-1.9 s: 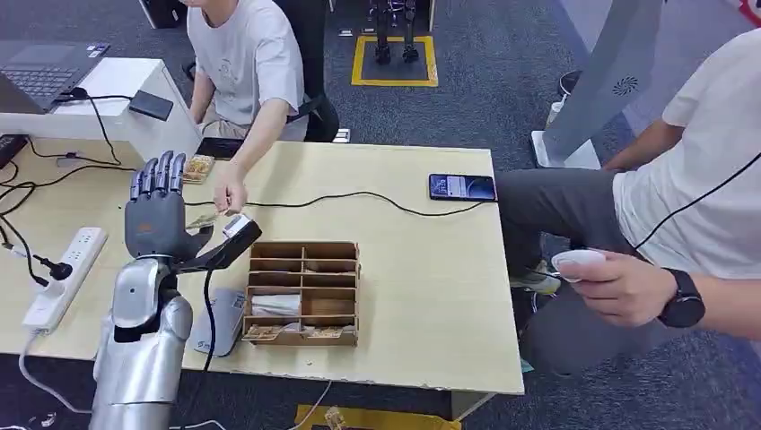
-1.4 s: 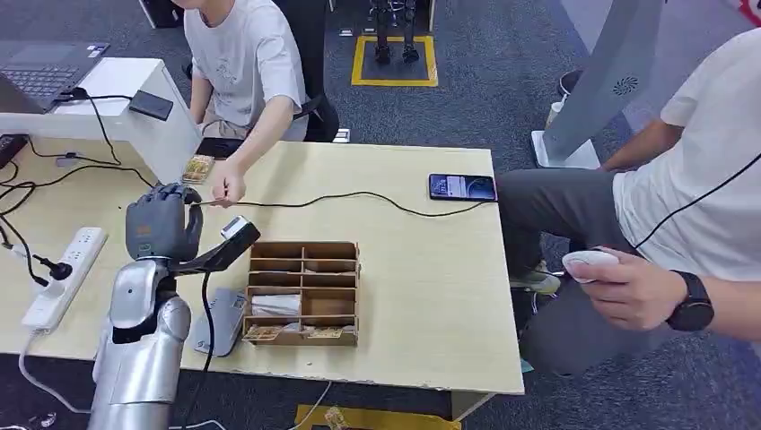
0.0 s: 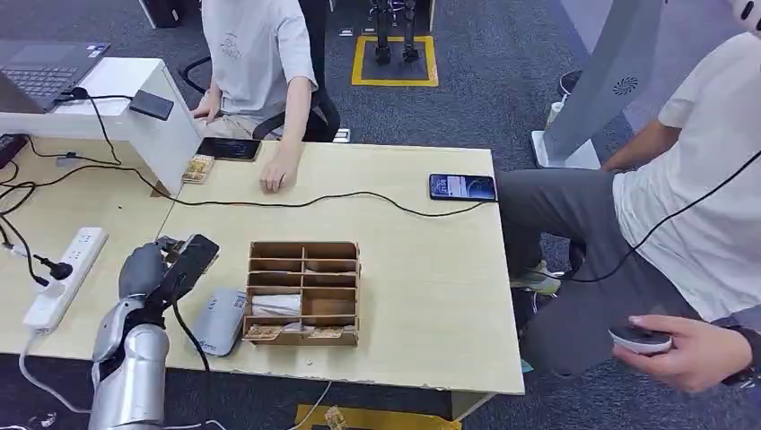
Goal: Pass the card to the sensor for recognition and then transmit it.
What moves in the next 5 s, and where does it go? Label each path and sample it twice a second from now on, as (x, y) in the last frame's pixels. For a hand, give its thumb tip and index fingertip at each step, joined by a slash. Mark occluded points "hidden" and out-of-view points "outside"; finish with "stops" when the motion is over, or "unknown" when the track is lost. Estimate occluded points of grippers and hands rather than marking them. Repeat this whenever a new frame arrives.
gold patterned card: (177, 248) (192, 271) (206, 294) (213, 305) (214, 301) (230, 291) (210, 232) (190, 173) (198, 172) stops
wooden compartment organizer: (303, 293) (309, 296) (314, 299) stops
white VR controller: (650, 343) (634, 336) (618, 329) (606, 328) (609, 327) (641, 286) (610, 259) (579, 232) (583, 236) hidden (745, 249)
robot hand: (180, 252)/(170, 240) (188, 272)/(178, 257) (196, 292)/(186, 274) (202, 305)/(193, 286) (206, 307)/(200, 289) (212, 294)/(205, 276) (195, 238)/(184, 221) (178, 182)/(163, 166) (205, 203)/(188, 169) (266, 274)/(243, 191) (243, 342)/(231, 259)
human hand of card giver on the right: (262, 182)/(266, 192) (263, 208)/(268, 218) (263, 234)/(270, 244) (263, 238)/(271, 253) (261, 213)/(271, 236) (254, 198)/(266, 218) (234, 185)/(238, 199) (214, 171)/(210, 181) (220, 169)/(215, 177) (200, 152)/(199, 159) (203, 152)/(203, 162)
operator's human hand: (630, 320)/(614, 349) (615, 313)/(599, 341) (599, 307)/(584, 333) (587, 306)/(573, 332) (593, 306)/(575, 330) (637, 267)/(600, 284) (604, 238)/(572, 254) (572, 209)/(543, 225) (568, 211)/(548, 232) outside (742, 230)/(714, 239)

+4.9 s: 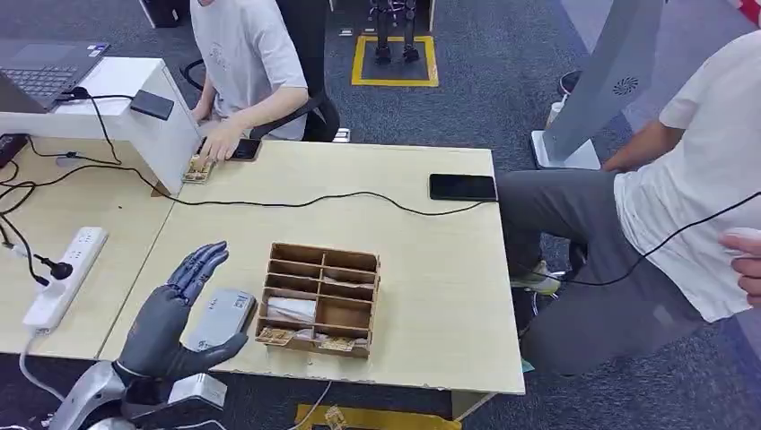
wooden compartment organizer: (317, 301) (317, 301) (317, 301) (317, 301) (317, 301) (317, 301) (309, 311) (302, 320) stops
white VR controller: (751, 249) (717, 248) (683, 245) (680, 247) (679, 251) (677, 257) (714, 228) (738, 207) (709, 213) (681, 219) (672, 244)
robot hand: (244, 337)/(226, 252) (241, 360)/(250, 289) (266, 375)/(287, 309) (269, 360)/(297, 302) (276, 366)/(304, 305) (276, 353)/(288, 336) (275, 349)/(285, 333) (269, 336)/(279, 320) (249, 285)/(257, 268) (229, 234)/(236, 217) (213, 195)/(216, 171)
human hand of card giver on the left: (204, 118)/(194, 125) (204, 118)/(193, 122) (208, 121)/(196, 125) (208, 119)/(195, 121) (212, 114)/(196, 116) (212, 109)/(195, 107) (207, 113)/(193, 111) (203, 115)/(191, 114) stops
human hand of card giver on the right: (202, 151)/(202, 160) (208, 158)/(207, 170) (263, 177)/(270, 192) (262, 189)/(275, 203) (262, 194)/(277, 210) (262, 194)/(277, 211) (263, 194)/(278, 210) (261, 194)/(275, 210) (247, 195)/(254, 212) (233, 196)/(233, 214) (224, 196)/(218, 215)
operator's human hand: (750, 230)/(722, 240) (711, 230)/(681, 238) (678, 227)/(649, 234) (675, 230)/(647, 239) (675, 235)/(649, 245) (672, 241)/(646, 252) (709, 211)/(681, 221) (734, 188)/(704, 199) (705, 193)/(675, 205) (676, 199)/(646, 212) (663, 224)/(640, 240)

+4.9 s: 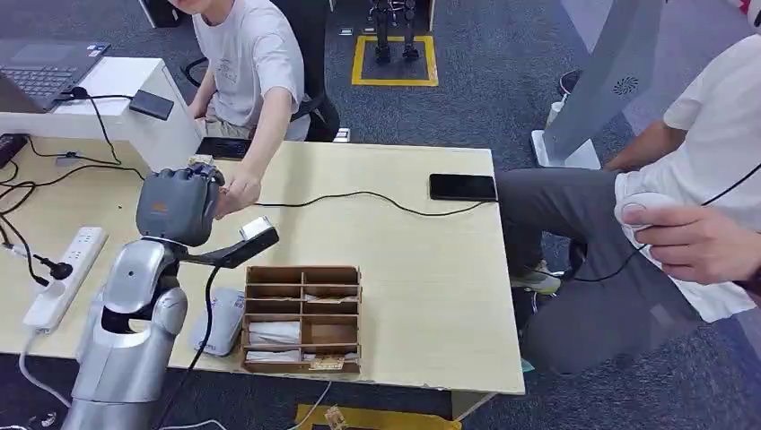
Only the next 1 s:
gold patterned card: hidden (213, 194) (194, 169)
white VR controller: (659, 223) (725, 328) hidden
robot hand: (213, 194)/(219, 176) (213, 200)/(206, 152) (81, 245)/(6, 185)
human hand of card giver on the right: (222, 197)/(216, 216) (228, 191)/(222, 208) (203, 159)/(206, 169)
operator's human hand: (653, 203)/(623, 217) (702, 305)/(708, 333) outside

